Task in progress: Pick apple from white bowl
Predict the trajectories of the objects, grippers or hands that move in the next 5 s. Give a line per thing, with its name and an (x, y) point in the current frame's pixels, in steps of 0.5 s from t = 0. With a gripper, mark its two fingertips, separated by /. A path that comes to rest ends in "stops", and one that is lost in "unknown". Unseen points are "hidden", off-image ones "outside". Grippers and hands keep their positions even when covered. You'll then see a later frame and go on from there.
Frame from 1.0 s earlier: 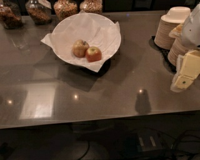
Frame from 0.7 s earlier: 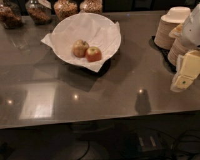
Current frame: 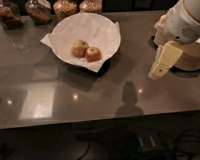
robot gripper with yellow fingers: (152, 77)/(156, 27) (132, 66)/(137, 27) (111, 56)/(118, 27) (97, 49)/(105, 28) (96, 49)/(104, 30) (94, 50)/(102, 32) (92, 54)/(99, 36) (89, 58)/(96, 42) (89, 61)/(95, 46) (89, 61)/(95, 47) (89, 61)/(95, 48)

